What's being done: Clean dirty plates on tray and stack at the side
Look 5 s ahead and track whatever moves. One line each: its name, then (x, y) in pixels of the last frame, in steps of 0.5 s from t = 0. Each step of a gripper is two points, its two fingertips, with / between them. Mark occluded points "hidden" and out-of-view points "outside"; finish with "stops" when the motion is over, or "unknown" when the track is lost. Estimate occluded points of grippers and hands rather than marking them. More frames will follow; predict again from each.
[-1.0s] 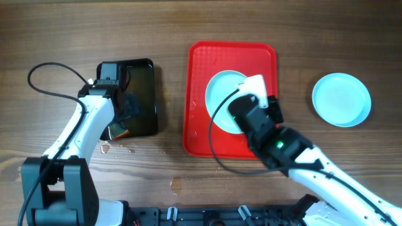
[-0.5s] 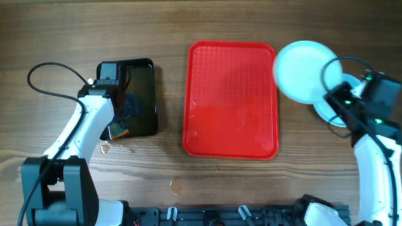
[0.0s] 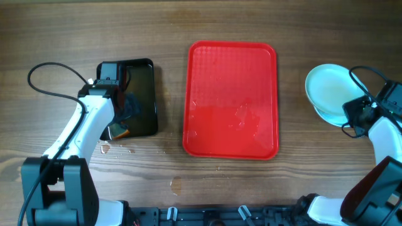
light blue plate: (334, 90) (339, 96) (342, 99) stops
robot's left gripper: (100, 122)/(129, 109) (100, 122)/(129, 109) (100, 122)/(129, 109) (101, 122)/(129, 109) (100, 122)/(129, 109) (100, 122)/(129, 109) (95, 108)/(127, 93) (87, 115)/(119, 107) (104, 122)/(133, 117) stops
robot's right gripper: (351, 113)/(352, 113) (345, 107)/(350, 119) (289, 103)/(315, 102) (282, 124)/(316, 112) (273, 124)/(307, 111) stops

